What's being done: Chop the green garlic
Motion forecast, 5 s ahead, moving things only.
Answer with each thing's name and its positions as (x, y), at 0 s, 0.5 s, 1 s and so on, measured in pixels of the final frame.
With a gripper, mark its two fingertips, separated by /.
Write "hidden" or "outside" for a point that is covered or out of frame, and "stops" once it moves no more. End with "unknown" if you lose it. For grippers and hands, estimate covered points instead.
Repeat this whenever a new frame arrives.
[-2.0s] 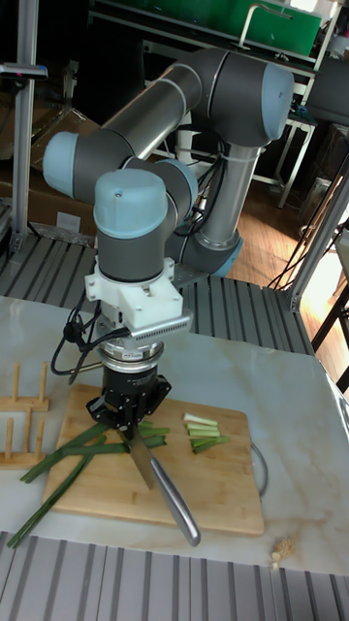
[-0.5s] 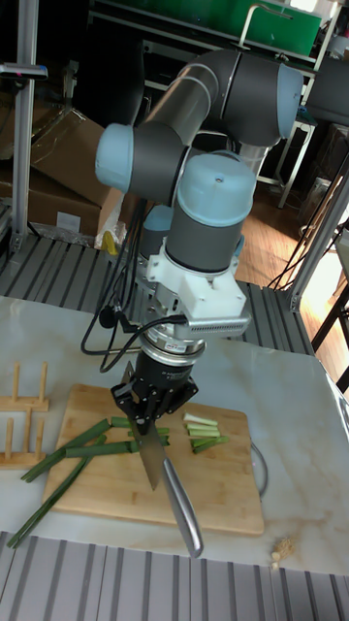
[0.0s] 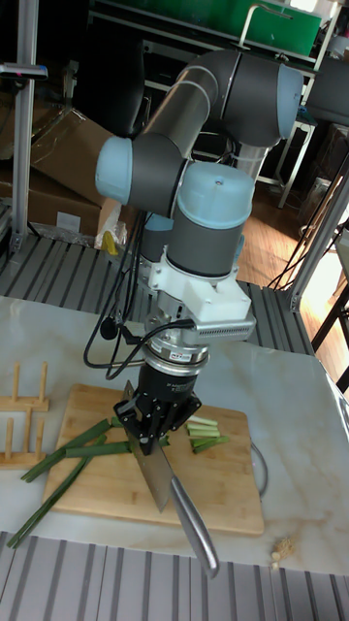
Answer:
steel cleaver knife: (168, 485) (166, 480) (164, 474) (163, 467) (162, 461) (160, 456) (155, 457) (155, 460) (155, 463) (154, 465) (153, 467)
black two-finger gripper: (144, 453)/(149, 452) (142, 450)/(147, 449) (140, 447)/(145, 445) (139, 442)/(144, 441) (138, 436)/(143, 435) (137, 432)/(142, 430) (131, 434)/(136, 432) (131, 437)/(136, 435) (131, 439)/(136, 438) (129, 442)/(134, 440) (128, 443)/(133, 441)

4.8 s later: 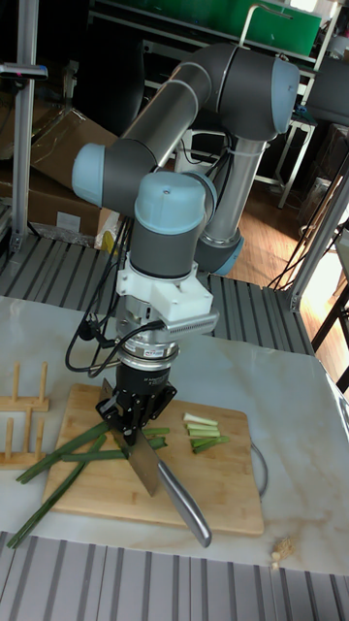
steel cleaver knife: (153, 467) (153, 467) (154, 470) (156, 474) (156, 476) (155, 479) (153, 479) (150, 474) (147, 470) (144, 466) (141, 465)
short green garlic leaf: (113, 453) (115, 453) (114, 455) (112, 457) (112, 458) (112, 458) (112, 456) (110, 451) (108, 446) (107, 442) (103, 442)
broad green garlic stalk: (62, 452) (62, 452) (60, 454) (57, 455) (57, 456) (57, 456) (57, 455) (58, 455) (58, 454) (58, 454) (55, 456)
black two-finger gripper: (128, 443)/(133, 441) (128, 443)/(133, 441) (128, 447)/(133, 446) (129, 452)/(134, 451) (129, 454)/(134, 452) (129, 455)/(134, 453) (128, 453)/(133, 451) (125, 448)/(130, 446) (123, 443)/(128, 442) (120, 440)/(125, 438) (116, 440)/(121, 438)

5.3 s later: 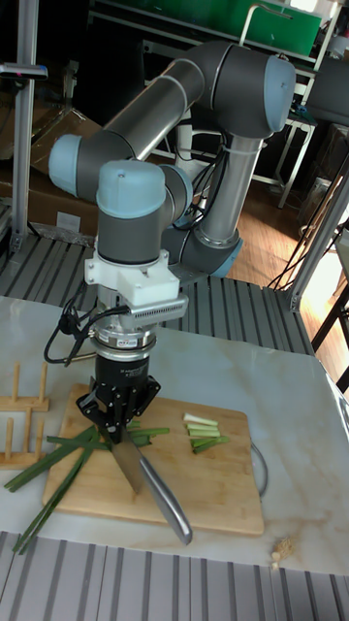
steel cleaver knife: (139, 466) (137, 467) (135, 467) (133, 468) (133, 468) (135, 469) (143, 470) (151, 471) (158, 474) (160, 476) (158, 472)
short green garlic leaf: (99, 444) (97, 442) (96, 441) (95, 439) (95, 439) (96, 439) (104, 440) (111, 441) (118, 444) (120, 447) (120, 444)
small green garlic segment: (119, 425) (118, 425) (118, 425) (118, 425) (118, 425) (120, 425) (129, 424) (138, 424) (145, 426) (147, 428) (145, 426)
black two-finger gripper: (113, 441)/(118, 440) (112, 441)/(117, 439) (110, 441)/(115, 439) (109, 440)/(114, 439) (109, 441)/(114, 439) (111, 441)/(116, 439) (120, 441)/(125, 440) (128, 442)/(133, 441) (135, 445)/(140, 444) (138, 448)/(143, 447) (137, 443)/(142, 442)

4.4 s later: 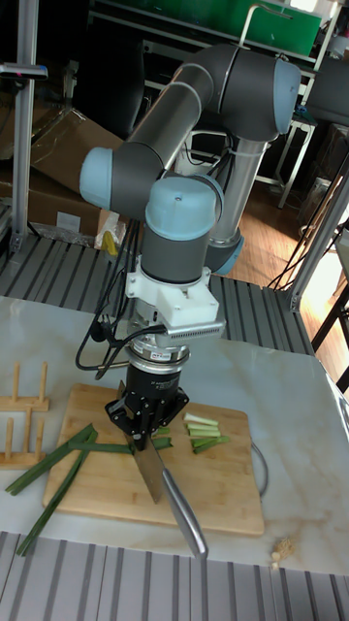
steel cleaver knife: (161, 476) (159, 473) (157, 469) (156, 469) (155, 470) (153, 471) (153, 473) (152, 474) (151, 476) (150, 476) (146, 469)
short green garlic leaf: (121, 447) (120, 445) (119, 442) (118, 441) (116, 441) (114, 442) (114, 443) (113, 445) (113, 445) (113, 445) (109, 437)
small green garlic segment: (148, 428) (146, 426) (143, 424) (143, 423) stops
black two-finger gripper: (138, 449)/(143, 447) (137, 444)/(142, 443) (136, 440)/(141, 439) (135, 440)/(139, 439) (133, 441)/(138, 440) (131, 443)/(136, 441) (130, 444)/(134, 443) (128, 445)/(133, 444) (128, 447)/(133, 446) (127, 446)/(132, 445) (123, 439)/(128, 438)

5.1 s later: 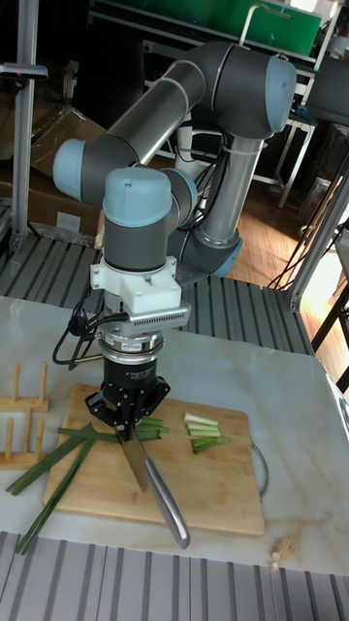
steel cleaver knife: (146, 469) (149, 474) (152, 479) (155, 484) (158, 490) (157, 492) (151, 489) (145, 486) (142, 484) stops
short green garlic leaf: (109, 437) (109, 438) (108, 440) (109, 442) (111, 445) (113, 446) (112, 446) (112, 446) (111, 445) (110, 445) (109, 447)
black two-finger gripper: (123, 439)/(128, 438) (127, 444)/(132, 443) (130, 450)/(135, 449) (133, 455)/(138, 454) (136, 459)/(141, 458) (136, 461)/(141, 460) (132, 458)/(137, 457) (127, 455)/(132, 455) (124, 453)/(129, 452) stops

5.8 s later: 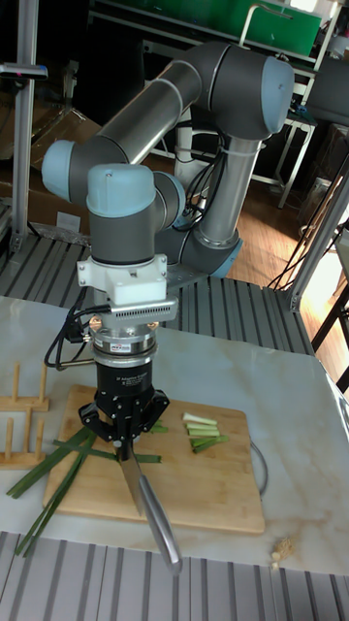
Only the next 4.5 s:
steel cleaver knife: (141, 489) (142, 493) (139, 495) (133, 493) (127, 491) (124, 489) (126, 487) (126, 485) (123, 480) (121, 476)
short green garlic leaf: (107, 455) (107, 455) (106, 455) (103, 453) (100, 452) (99, 451) (101, 452) stops
black two-finger gripper: (122, 458)/(127, 458) (123, 462)/(128, 461) (122, 463)/(127, 462) (119, 460)/(124, 459) (116, 457)/(121, 457) (115, 454)/(120, 454) (118, 452)/(123, 452) (118, 449)/(123, 449) (116, 445)/(121, 445) (114, 441)/(119, 441)

